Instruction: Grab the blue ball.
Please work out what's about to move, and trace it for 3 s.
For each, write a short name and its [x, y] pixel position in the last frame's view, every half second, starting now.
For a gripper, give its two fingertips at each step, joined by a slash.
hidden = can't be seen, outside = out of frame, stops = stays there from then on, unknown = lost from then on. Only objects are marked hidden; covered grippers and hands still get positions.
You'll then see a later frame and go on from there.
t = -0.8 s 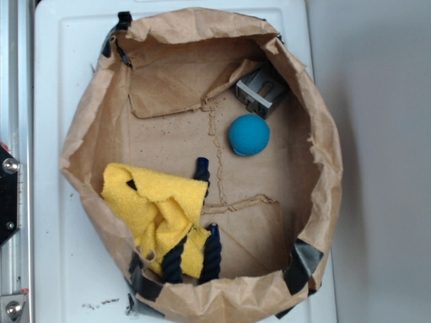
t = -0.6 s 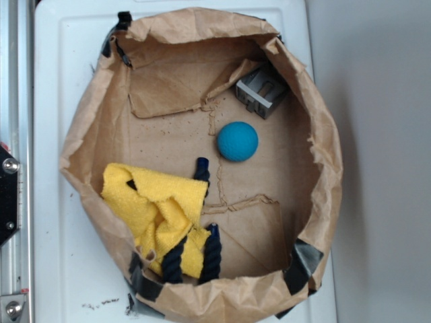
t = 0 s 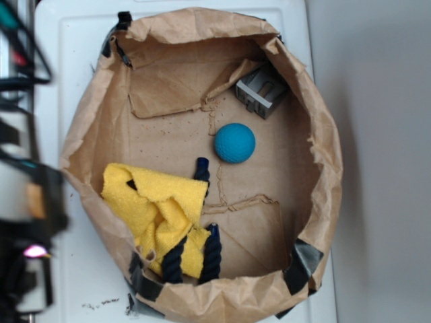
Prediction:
blue ball: [234, 143] [231, 140] [230, 140] [229, 140] [225, 133] [219, 124] [216, 118]
black robot gripper: outside [167, 207]/[166, 130] [199, 193]/[194, 121] [231, 179]/[221, 113] [232, 162]/[222, 108] [224, 145]/[215, 103] [220, 134]/[211, 101]

